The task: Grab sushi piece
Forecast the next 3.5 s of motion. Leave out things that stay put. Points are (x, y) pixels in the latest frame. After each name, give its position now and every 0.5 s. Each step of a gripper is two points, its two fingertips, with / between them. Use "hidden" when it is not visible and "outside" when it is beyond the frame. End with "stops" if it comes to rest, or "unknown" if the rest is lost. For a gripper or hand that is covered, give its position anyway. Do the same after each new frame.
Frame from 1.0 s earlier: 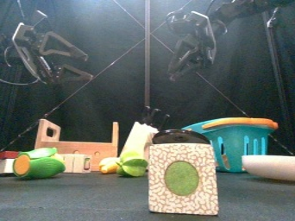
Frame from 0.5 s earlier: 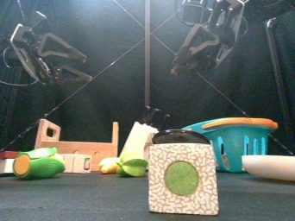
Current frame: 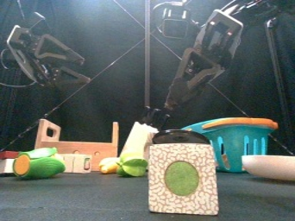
left gripper: (83, 61)/(89, 80) (79, 66)/(86, 85) (77, 65)/(86, 84) stops
right gripper: (165, 107)/(169, 109) (159, 129)/(163, 127) (158, 142)/(162, 140) (157, 151)/(161, 148) (156, 160)/(160, 156) (156, 168)/(160, 163) (156, 168)/(159, 164) (156, 168)/(159, 166)

